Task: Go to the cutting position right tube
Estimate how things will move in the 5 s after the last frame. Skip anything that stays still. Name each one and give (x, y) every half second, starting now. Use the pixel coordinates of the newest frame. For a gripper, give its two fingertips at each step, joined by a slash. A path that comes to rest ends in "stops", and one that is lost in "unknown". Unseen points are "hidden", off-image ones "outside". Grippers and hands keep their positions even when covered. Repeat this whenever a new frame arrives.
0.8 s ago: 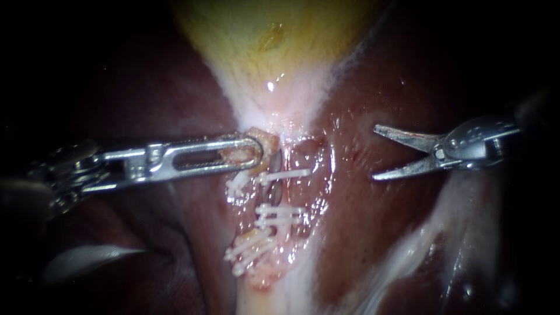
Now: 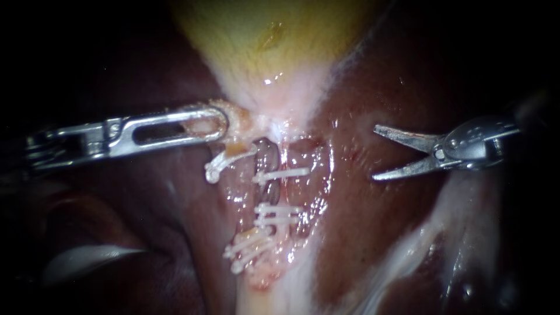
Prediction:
thin red tube with white clips: (284, 188) (284, 188) (283, 188) (283, 188) (279, 188) (275, 187) (277, 188) (282, 188) (280, 188) (277, 189) (267, 191)
right gripper: (374, 128)/(373, 177) (362, 135)/(355, 182) (348, 146)/(338, 191) (330, 170)/(321, 210) (306, 176)/(298, 209) (283, 182)/(275, 208) (276, 182)/(265, 204) (279, 183)/(264, 202) (271, 186)/(261, 202) (260, 187)/(259, 210) (242, 191)/(248, 218)

